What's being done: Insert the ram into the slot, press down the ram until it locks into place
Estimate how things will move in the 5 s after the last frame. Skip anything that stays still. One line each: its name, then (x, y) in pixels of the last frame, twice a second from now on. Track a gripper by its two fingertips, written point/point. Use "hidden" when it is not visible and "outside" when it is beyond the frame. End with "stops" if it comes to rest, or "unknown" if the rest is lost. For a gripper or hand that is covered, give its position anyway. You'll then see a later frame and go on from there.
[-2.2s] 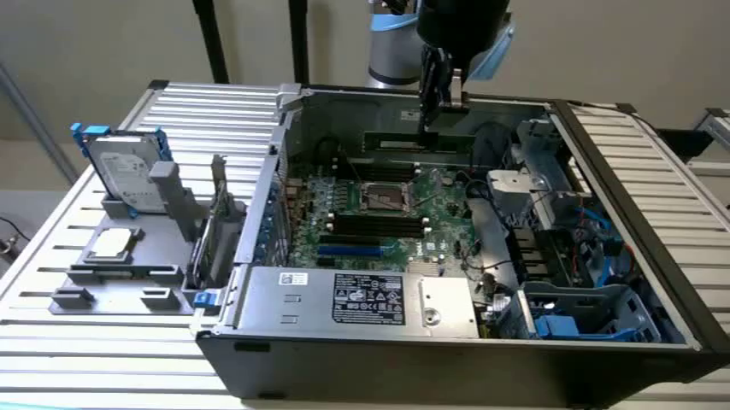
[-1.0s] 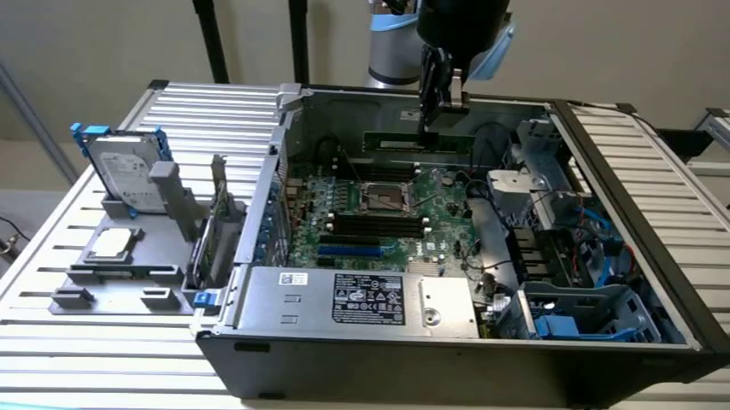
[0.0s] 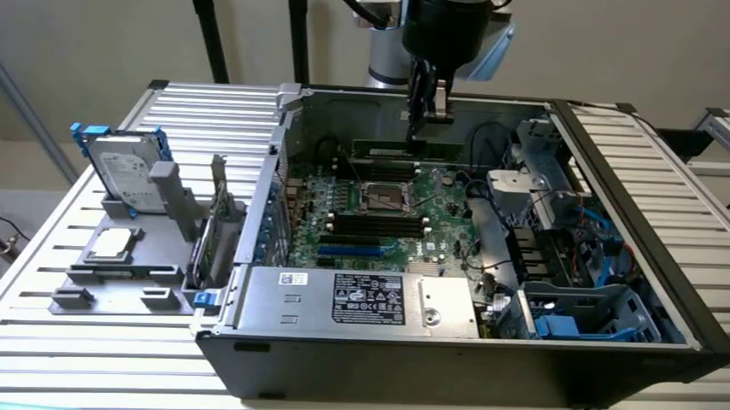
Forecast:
green RAM stick: (407, 151) (400, 157) (395, 163) (392, 169) (392, 174) (391, 179) (390, 184) (389, 189) (387, 193) (386, 198) (384, 203)
gripper: (414, 142)/(415, 143) (407, 147)/(407, 149) (402, 153)/(403, 154) (400, 158)/(400, 159) (398, 163)/(399, 165) (397, 168)/(397, 170) (396, 174)/(396, 175) (395, 178)/(395, 180) (393, 183)/(394, 185) (392, 188)/(392, 189) (390, 192)/(390, 194)

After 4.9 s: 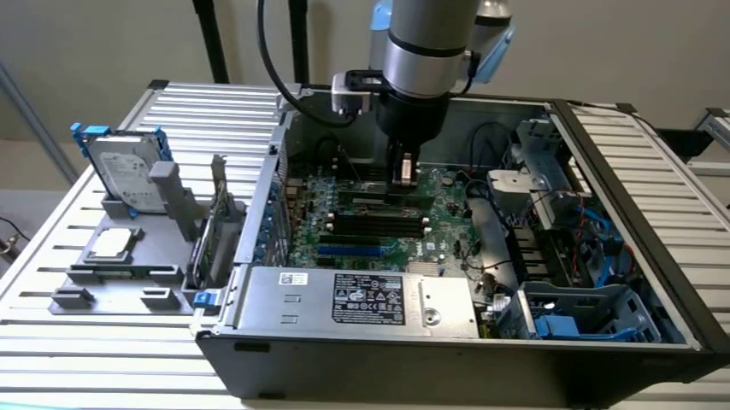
green RAM stick: (384, 202) (384, 206) (383, 210) (382, 212) (382, 213) (382, 214) (381, 216) stops
gripper: (390, 191)/(390, 193) (389, 196)/(389, 197) (388, 199)/(388, 200) (388, 200)/(388, 202) (387, 202)/(387, 203) (387, 203)/(387, 205) (386, 205)/(386, 206) stops

